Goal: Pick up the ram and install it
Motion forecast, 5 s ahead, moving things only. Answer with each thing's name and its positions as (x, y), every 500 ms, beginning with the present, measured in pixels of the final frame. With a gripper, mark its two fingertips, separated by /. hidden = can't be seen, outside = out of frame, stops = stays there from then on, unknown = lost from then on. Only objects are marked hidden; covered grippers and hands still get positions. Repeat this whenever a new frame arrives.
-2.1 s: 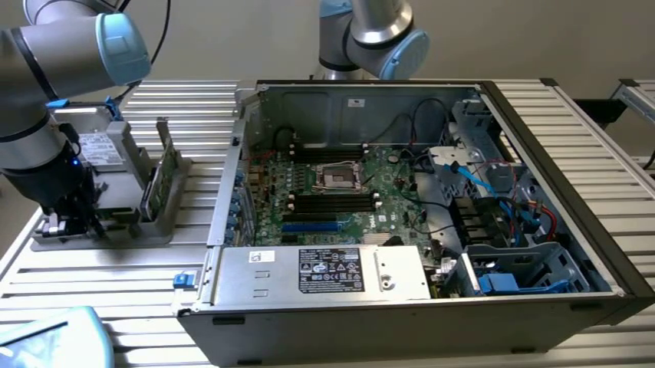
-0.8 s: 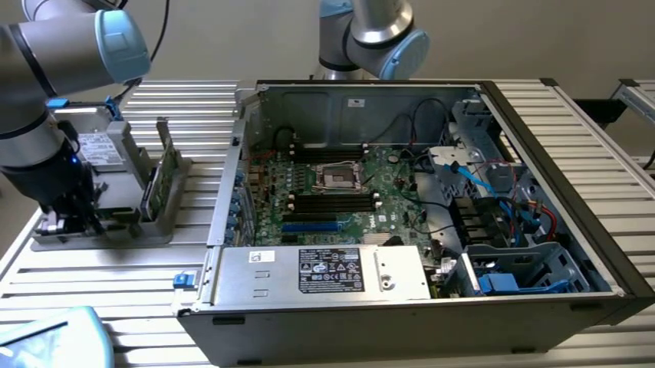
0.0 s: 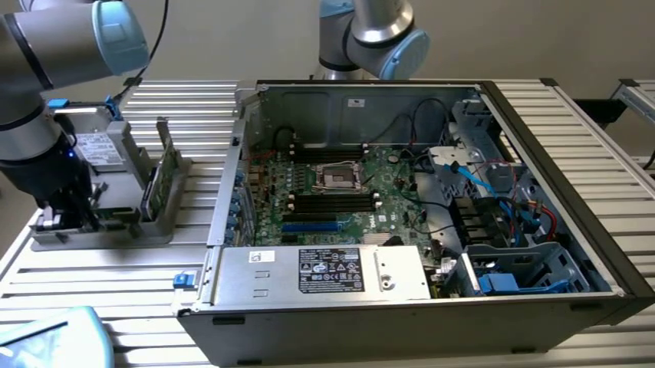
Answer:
green RAM stick: (81, 224) (79, 221) (77, 218) (75, 215) (71, 210) (69, 203) (72, 198) (77, 192) (81, 184) (87, 177) (96, 172)
gripper: (90, 227)/(89, 229) (88, 223)/(87, 225) (85, 219)/(84, 221) (84, 215)/(83, 217) (83, 210)/(82, 212) (81, 202)/(80, 204) (86, 198)/(85, 200) (92, 192)/(92, 194) (96, 183)/(96, 185) (104, 177)/(103, 179) (113, 172)/(113, 174)

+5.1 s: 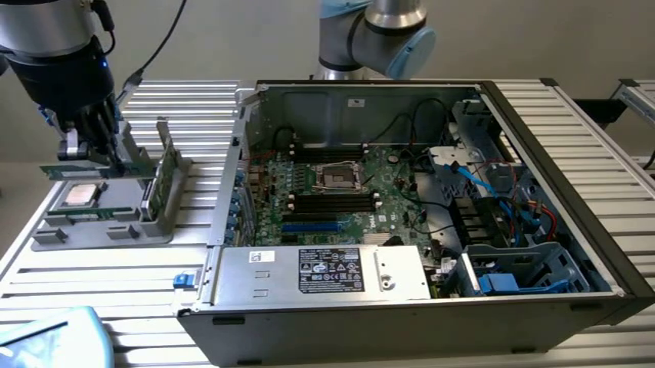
green RAM stick: (98, 171) (109, 164) (120, 157) (132, 148) (147, 140) (163, 134) (183, 131) (203, 129) (222, 127) (241, 126) (259, 127)
gripper: (115, 171)/(115, 173) (126, 166)/(126, 168) (138, 158)/(138, 160) (151, 148)/(151, 150) (165, 139)/(165, 141) (183, 135)/(183, 137) (202, 132)/(202, 134) (221, 130)/(221, 132) (241, 128)/(241, 130) (259, 127)/(259, 129) (276, 127)/(276, 129)

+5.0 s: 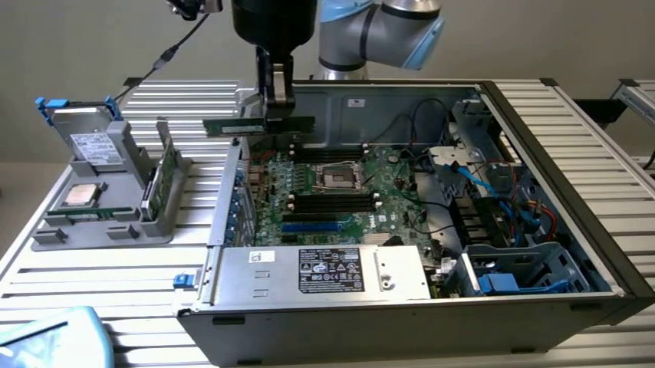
green RAM stick: (259, 127) (276, 127) (291, 128) (304, 131) (317, 134) (329, 137) (335, 140) (336, 143) (337, 146) stops
gripper: (276, 127)/(276, 129) (292, 127)/(293, 129) (305, 128)/(306, 130) (314, 129)/(314, 131) (325, 132)/(326, 134) (342, 137)/(343, 139) (352, 140)/(352, 142) (351, 142)/(351, 144) (349, 145)/(350, 147) (349, 148)/(349, 150) (348, 151)/(349, 153)

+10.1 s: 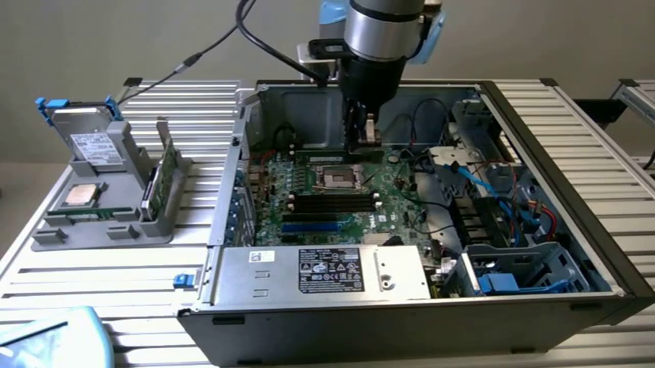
green RAM stick: (339, 157) (338, 161) (338, 166) (337, 170) (336, 174) (335, 177) (335, 180) (335, 182) (335, 184) stops
gripper: (350, 158)/(350, 160) (349, 162)/(350, 164) (349, 166)/(349, 168) (348, 171)/(348, 172) (346, 175)/(346, 176) (345, 178)/(345, 179) (345, 180)/(345, 182) (345, 182)/(345, 184) (344, 184)/(345, 186) stops

